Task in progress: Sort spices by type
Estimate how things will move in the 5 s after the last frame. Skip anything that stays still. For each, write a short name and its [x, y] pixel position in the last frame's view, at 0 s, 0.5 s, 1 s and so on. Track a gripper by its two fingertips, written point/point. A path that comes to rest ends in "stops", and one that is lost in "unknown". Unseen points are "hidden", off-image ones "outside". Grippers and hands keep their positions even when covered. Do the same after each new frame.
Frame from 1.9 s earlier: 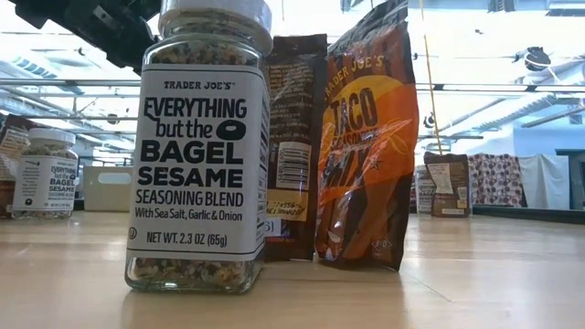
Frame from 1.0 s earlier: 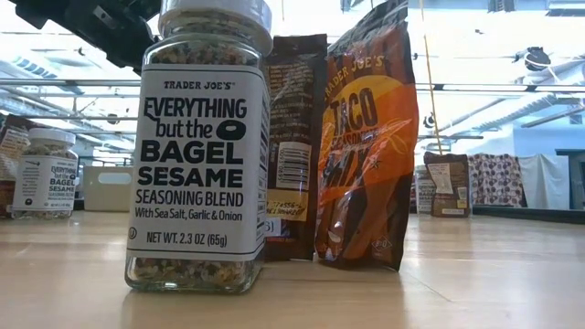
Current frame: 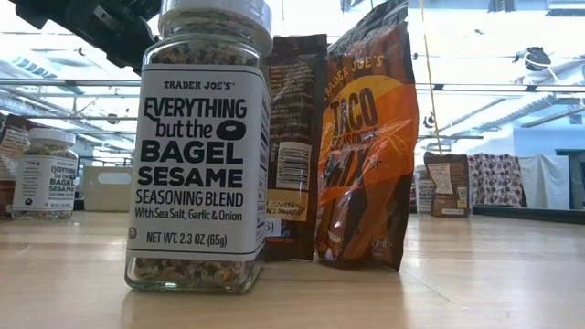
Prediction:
clear glass spice jar: hidden hidden hidden hidden hidden hidden hidden [470, 186] [471, 186] [471, 186] [458, 154]
robot's left gripper: [187, 77]/[185, 75] [188, 75]/[186, 73] [187, 75]/[186, 74] [187, 76]/[185, 74] [181, 102]/[175, 96] [184, 100]/[172, 89] stops
robot's right gripper: outside outside [472, 40]/[501, 52] [438, 90]/[472, 88] [439, 142]/[470, 139] [434, 159]/[465, 156] [444, 168]/[475, 164] [454, 186]/[487, 182] [451, 186]/[483, 183] [453, 184]/[479, 182] [445, 146]/[470, 146]

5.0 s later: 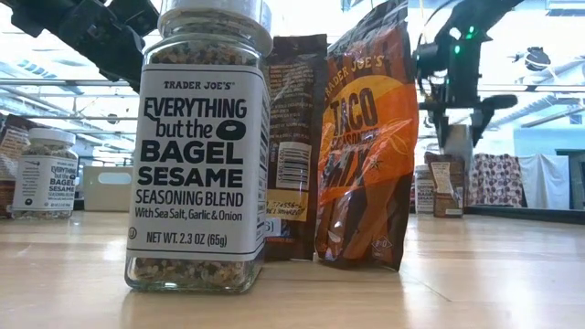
clear glass spice jar: [458, 154] [424, 101] [410, 58] [423, 33] hidden hidden hidden hidden hidden hidden hidden
robot's left gripper: [184, 100]/[172, 90] [187, 75]/[175, 62] [142, 64]/[126, 46] [141, 48]/[123, 28] [147, 46]/[128, 28] [147, 47]/[128, 28] [148, 45]/[130, 27] stops
robot's right gripper: [445, 146]/[470, 146] [411, 94]/[433, 102] [390, 52]/[411, 71] [404, 4]/[431, 40] outside outside outside outside outside outside outside

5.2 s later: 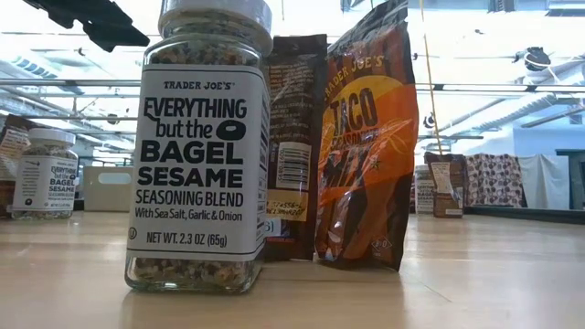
robot's left gripper: [149, 42]/[131, 24] [149, 42]/[131, 24] [150, 44]/[132, 27] [156, 40]/[138, 22] [172, 40]/[154, 25] [173, 47]/[154, 32] [201, 32]/[187, 10] [257, 65]/[254, 54] [267, 97]/[270, 93] [271, 134]/[274, 132] [274, 158]/[276, 156]
robot's right gripper: outside outside outside outside [463, 22]/[485, 46] [331, 25]/[340, 61] outside/[311, 8] [323, 10]/[318, 31] [311, 68]/[313, 76] [311, 64]/[315, 72] [313, 69]/[316, 76]

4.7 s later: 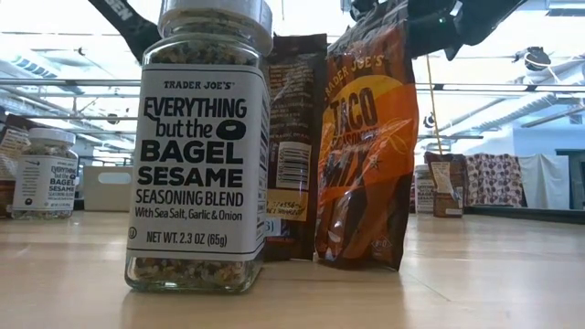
robot's left gripper: [269, 146]/[273, 146] [275, 162]/[278, 161] [278, 160]/[279, 159] [272, 131]/[272, 131] [221, 109]/[221, 109] [177, 120]/[177, 120] [162, 136]/[162, 136] [163, 141]/[163, 141] [163, 159]/[164, 159] [160, 163]/[160, 163] [169, 164]/[169, 164]
robot's right gripper: [311, 65]/[316, 74] [314, 73]/[318, 79] [318, 81]/[323, 86] stops

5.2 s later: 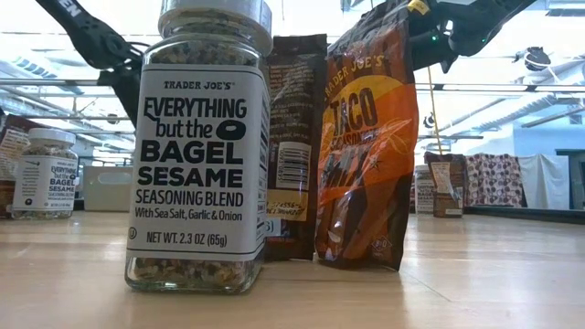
robot's left gripper: [170, 161]/[170, 161] [173, 158]/[173, 158] [173, 155]/[174, 155] [174, 155]/[174, 155] [173, 150]/[176, 156] [188, 127]/[194, 133] [230, 106]/[225, 104] [252, 67]/[240, 64] [272, 119]/[258, 121] [270, 154]/[257, 157] [263, 157]/[262, 158]
robot's right gripper: [318, 81]/[323, 87] [318, 79]/[322, 85] [318, 78]/[322, 85] [318, 78]/[322, 84] [318, 78]/[322, 84] [317, 77]/[321, 83] [317, 77]/[321, 84] [316, 54]/[311, 60] [321, 72]/[321, 72] stops

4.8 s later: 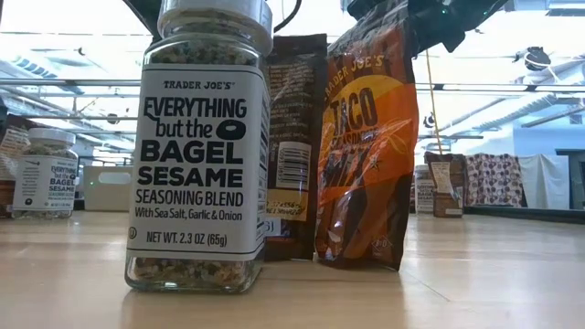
robot's left gripper: [265, 155]/[262, 156] [251, 145]/[250, 145] [212, 109]/[212, 109] [186, 121]/[186, 121] [171, 148]/[171, 148] [164, 162]/[164, 162] [166, 170]/[166, 170] [165, 167]/[166, 168] [167, 139]/[169, 143] [172, 106]/[177, 103] [87, 123]/[98, 118]
robot's right gripper: [322, 75]/[322, 75] [322, 75]/[322, 75] [322, 75]/[322, 75] [322, 75]/[322, 75] [323, 76]/[323, 76] [328, 84]/[328, 84] [328, 85]/[328, 85] [328, 85]/[328, 85] [328, 85]/[328, 85] [327, 82]/[327, 82] [324, 79]/[324, 79]

